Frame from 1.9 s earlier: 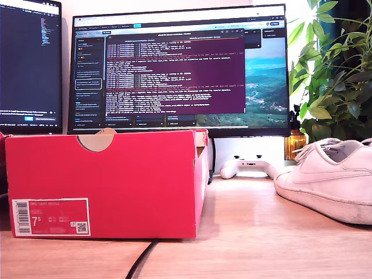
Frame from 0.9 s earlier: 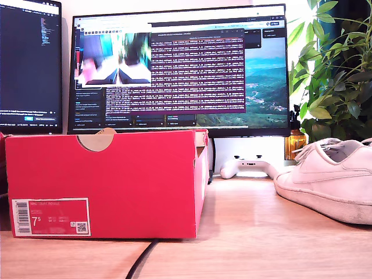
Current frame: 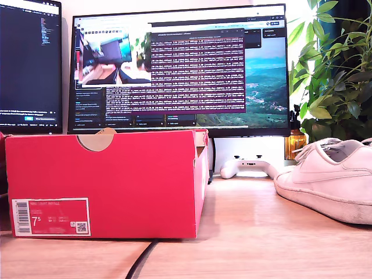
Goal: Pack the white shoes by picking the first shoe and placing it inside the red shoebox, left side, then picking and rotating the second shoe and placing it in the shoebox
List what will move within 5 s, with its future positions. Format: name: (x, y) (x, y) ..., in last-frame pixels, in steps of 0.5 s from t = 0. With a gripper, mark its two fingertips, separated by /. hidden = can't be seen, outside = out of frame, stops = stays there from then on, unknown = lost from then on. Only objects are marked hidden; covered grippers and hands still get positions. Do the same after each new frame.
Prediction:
white sneaker: (330, 181) (330, 181) (330, 181) (330, 181) (330, 181) (330, 181) (331, 178) (328, 151) (256, 78) (191, 38) (159, 62)
red shoebox: (106, 184) (106, 184) (107, 183) (110, 182) stops
left gripper: outside outside (6, 174)/(9, 173) (10, 176)/(14, 175) (14, 178)/(18, 176) stops
right gripper: outside outside (352, 67)/(356, 67) (338, 102)/(357, 101) (325, 147)/(354, 145) (322, 180)/(350, 176) (325, 187)/(338, 184) (309, 160)/(315, 157) (233, 75)/(239, 75) (163, 25)/(170, 28) (130, 46)/(138, 50)

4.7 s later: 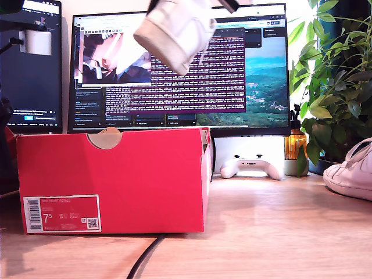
white sneaker: (176, 33) (151, 76) (135, 111) (130, 132) (125, 151) (118, 166) (113, 173) stops
right gripper: (145, 18)/(152, 22) (123, 60)/(131, 63) (108, 96)/(116, 100) (103, 120)/(112, 123) (101, 136)/(109, 139) (96, 144)/(109, 148) (116, 123)/(140, 130) (177, 95)/(200, 103) (229, 95)/(246, 98) (275, 71)/(294, 71) (319, 51)/(339, 46)

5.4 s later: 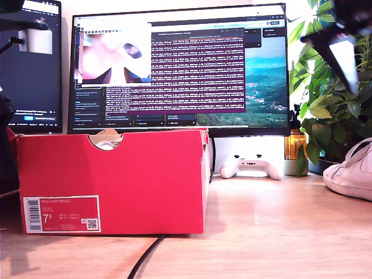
white sneaker: (359, 170) (359, 170) (359, 170) (359, 170) (351, 170) (327, 159) (307, 112) (266, 79) (215, 64) (176, 70) (171, 116)
right gripper: (353, 94)/(371, 86) outside outside outside outside outside outside (310, 73)/(315, 73) (243, 51)/(249, 52) (195, 53)/(200, 55) (182, 96)/(187, 98)

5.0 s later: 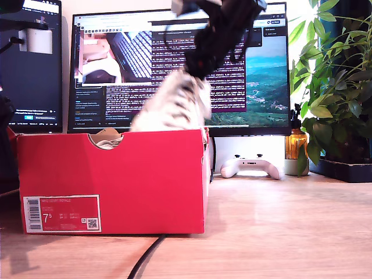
white sneaker: (171, 116) (177, 152) hidden hidden hidden hidden hidden hidden hidden hidden hidden
left gripper: (14, 178)/(18, 176) (14, 178)/(18, 176) (14, 178)/(18, 176) (9, 178)/(13, 176) outside outside (38, 80)/(42, 75) (54, 66)/(58, 60) outside outside outside
right gripper: (182, 96)/(187, 98) (185, 126)/(191, 128) (169, 120)/(177, 115) (181, 79)/(186, 76) (183, 70)/(185, 70) (262, 102)/(265, 102) (287, 101)/(290, 101) (326, 104)/(330, 104) (356, 148)/(359, 148) outside outside

